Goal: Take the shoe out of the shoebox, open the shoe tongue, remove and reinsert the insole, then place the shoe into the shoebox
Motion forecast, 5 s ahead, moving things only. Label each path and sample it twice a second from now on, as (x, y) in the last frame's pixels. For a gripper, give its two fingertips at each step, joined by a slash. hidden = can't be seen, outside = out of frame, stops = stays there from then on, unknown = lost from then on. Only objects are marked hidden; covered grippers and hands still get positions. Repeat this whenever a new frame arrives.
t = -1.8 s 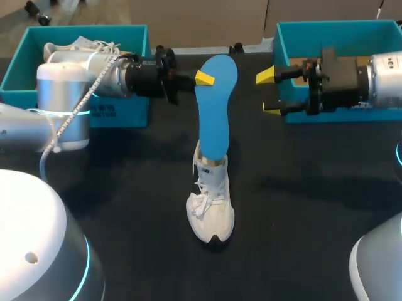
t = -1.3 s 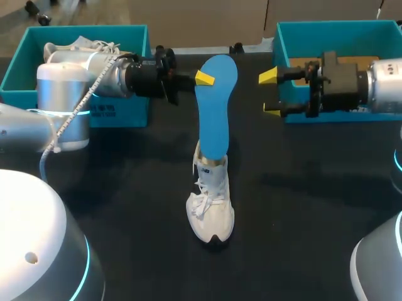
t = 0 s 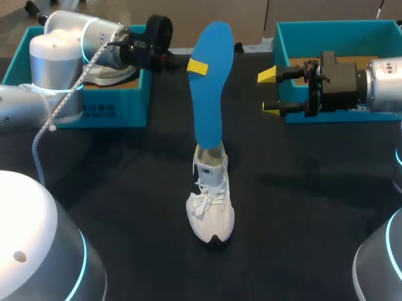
black and blue insole: (210, 83) (207, 71) (203, 60) (201, 58) (199, 57) (197, 66) (196, 72) (199, 71) (200, 73) (203, 79) (211, 83)
robot's left gripper: (207, 70)/(207, 70) (204, 61)/(203, 62) (201, 62)/(200, 63) (197, 58)/(197, 60) (196, 57)/(196, 60) (195, 67)/(195, 70) (193, 72)/(193, 74) (196, 77)/(196, 78) (196, 78)/(196, 80) (200, 83)/(200, 84) (210, 89)/(210, 90)
robot's right gripper: (258, 81)/(263, 106) (258, 81)/(263, 106) (258, 81)/(263, 106) (258, 81)/(263, 106) (258, 81)/(263, 106) (258, 81)/(263, 106) (258, 81)/(263, 106) (258, 81)/(263, 106) (258, 81)/(263, 106) (247, 83)/(251, 108) (229, 90)/(232, 108)

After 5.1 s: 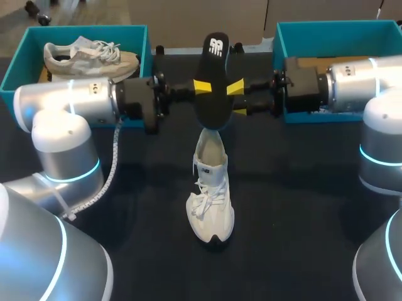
black and blue insole: (213, 83) (219, 85) (222, 87) (222, 82) (222, 78) (222, 74) stops
robot's left gripper: (210, 89)/(210, 90) (215, 89)/(215, 90) (218, 89)/(218, 91) (219, 91)/(218, 93) (206, 81)/(205, 101) (188, 78)/(187, 110) (189, 79)/(185, 112) (189, 79)/(185, 112) (189, 92)/(184, 127) (179, 109)/(170, 142) (178, 114)/(169, 146)
robot's right gripper: (227, 92)/(230, 107) (223, 96)/(224, 105) (221, 97)/(222, 104) (222, 99)/(222, 100) (225, 96)/(226, 97) (222, 90)/(222, 90) (222, 90)/(222, 91) (221, 90)/(222, 91) (221, 95)/(221, 95) (221, 95)/(221, 95) (220, 101)/(221, 101)

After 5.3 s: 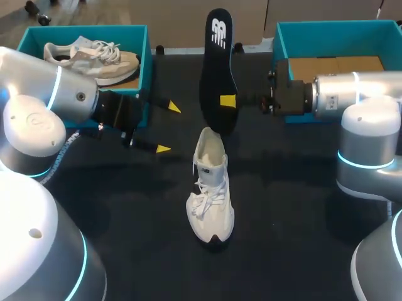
black and blue insole: (219, 75) (217, 81) (215, 86) (215, 88) (212, 91) (209, 97) (208, 101) (207, 103) (205, 105) (206, 108) (209, 113)
robot's left gripper: (178, 114)/(169, 147) (178, 119)/(169, 151) (187, 124)/(179, 155) (187, 128)/(181, 159) (188, 135)/(184, 165) stops
robot's right gripper: (221, 101)/(221, 100) (220, 110)/(220, 110) (216, 112)/(216, 112) (217, 112)/(217, 112) (213, 115)/(214, 115) (210, 122)/(210, 121) (211, 127)/(211, 126) (210, 128)/(210, 127) (207, 129)/(207, 128) (207, 132)/(207, 131) (211, 137)/(211, 136)

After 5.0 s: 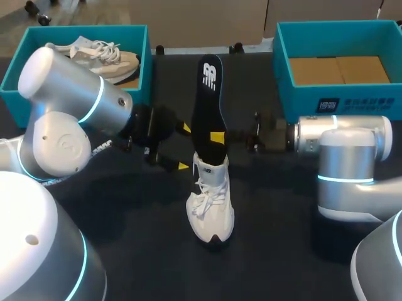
black and blue insole: (209, 113) (210, 120) (210, 130) (210, 134) (209, 134) (209, 134) (209, 134) (209, 134) (209, 133) (209, 138) (210, 145)
robot's right gripper: (211, 137)/(211, 136) (212, 143)/(212, 143) (212, 153)/(212, 153) (212, 158)/(213, 158) (212, 155)/(214, 152) (211, 146)/(213, 143) (206, 139)/(207, 136) (207, 139)/(209, 138) (208, 143)/(209, 142) (210, 147)/(210, 147) (210, 155)/(210, 155)

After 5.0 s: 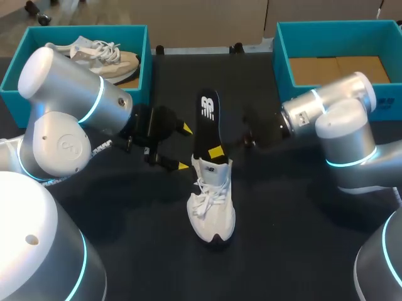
black and blue insole: (210, 145) (209, 150) (209, 149) (209, 150) (210, 158) (210, 160) (210, 162) (210, 165) (211, 169) (211, 173) (211, 177)
robot's right gripper: (210, 155)/(210, 155) (210, 160)/(210, 160) (206, 151)/(207, 149) (206, 148)/(206, 148) (207, 158)/(208, 158) (204, 153)/(205, 152) (205, 147)/(205, 147) (205, 157)/(205, 157) (204, 159)/(205, 158) (204, 148)/(205, 148) (205, 154)/(206, 154)

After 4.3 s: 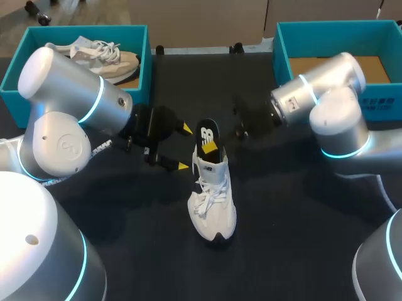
black and blue insole: (211, 172) (211, 175) (212, 179) (212, 179) (212, 177) (212, 175) (212, 180) (212, 180) (212, 178) stops
robot's right gripper: (204, 151)/(205, 150) (204, 150)/(205, 150) (207, 161)/(207, 161) (204, 156)/(206, 155) (206, 152)/(208, 151) (208, 148)/(208, 148) (208, 156)/(208, 156) (205, 160)/(206, 161) (204, 157)/(207, 158) (203, 152)/(208, 152) (208, 151)/(212, 152)

